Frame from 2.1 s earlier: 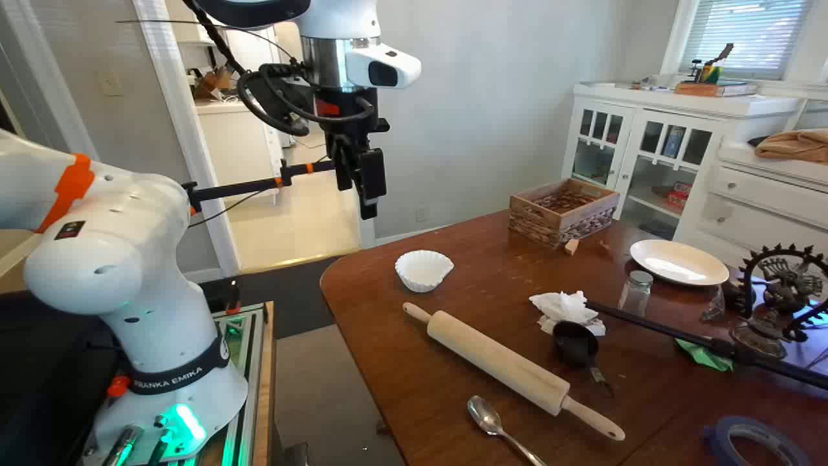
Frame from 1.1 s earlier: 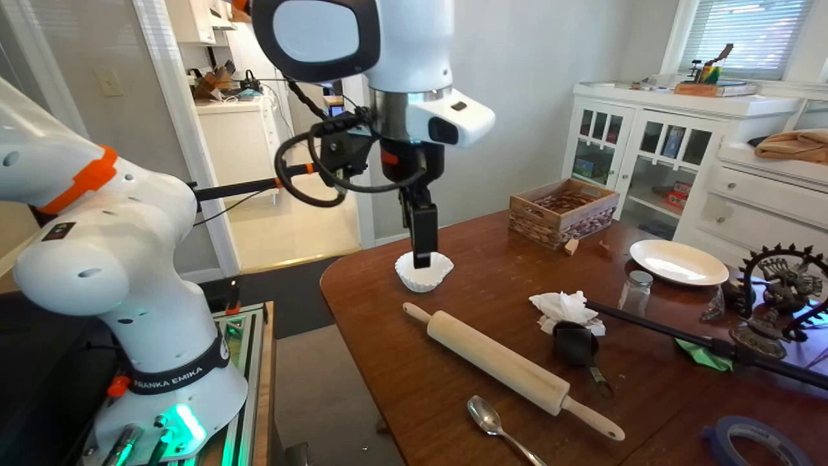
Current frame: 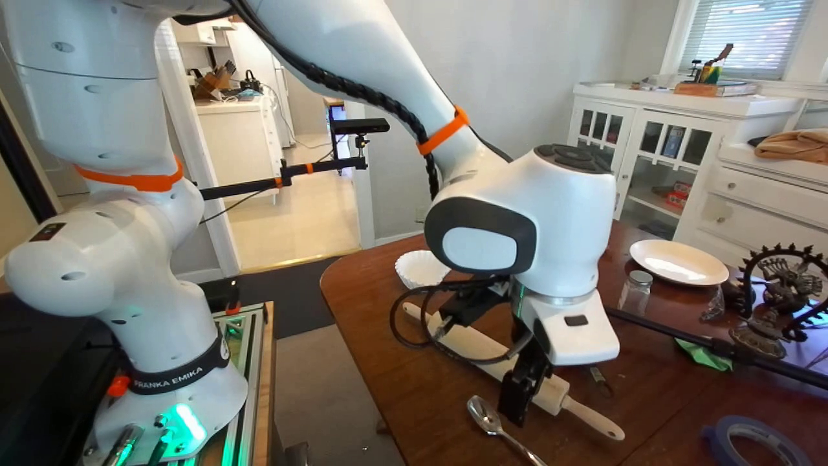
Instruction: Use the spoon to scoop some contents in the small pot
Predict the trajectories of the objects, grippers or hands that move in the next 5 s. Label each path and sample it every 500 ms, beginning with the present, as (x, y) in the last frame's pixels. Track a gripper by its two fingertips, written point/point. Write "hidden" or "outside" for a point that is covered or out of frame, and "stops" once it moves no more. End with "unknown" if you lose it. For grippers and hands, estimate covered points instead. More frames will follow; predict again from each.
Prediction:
metal spoon: (505, 435) (505, 435) (505, 435) (505, 435) (505, 435) (508, 438) (512, 442) (565, 387) (607, 332) (619, 335) (626, 347)
gripper: (516, 422)/(542, 377) (501, 453)/(539, 416) (502, 454)/(539, 417) outside/(547, 437) outside/(549, 456) outside outside (578, 413)/(587, 406) (620, 341)/(630, 335) (634, 358)/(643, 352) (634, 359)/(642, 353)

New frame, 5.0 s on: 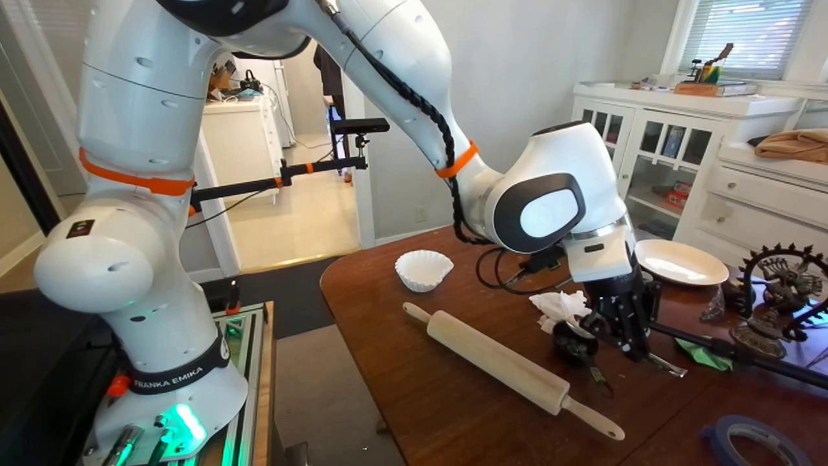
metal spoon: (626, 347) (636, 350) (644, 352) (639, 338) (630, 339) (627, 346) (617, 346) (610, 346) (611, 349) (616, 352) (597, 343)
gripper: (634, 359)/(642, 353) (645, 355)/(651, 348) (664, 363)/(669, 356) (659, 346)/(663, 338) (647, 343)/(651, 335) (645, 358)/(649, 349) (635, 352)/(639, 343) (627, 352)/(630, 344) (625, 361)/(628, 353) (632, 366)/(638, 359) (613, 359)/(619, 352)

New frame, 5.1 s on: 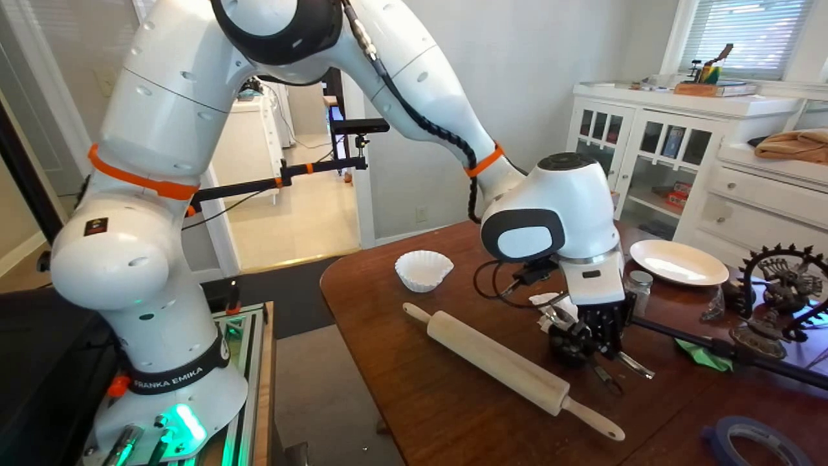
gripper: (609, 357)/(615, 351) (602, 378)/(610, 373) (591, 413)/(602, 410) outside outside outside outside outside outside outside (575, 401)/(652, 408)

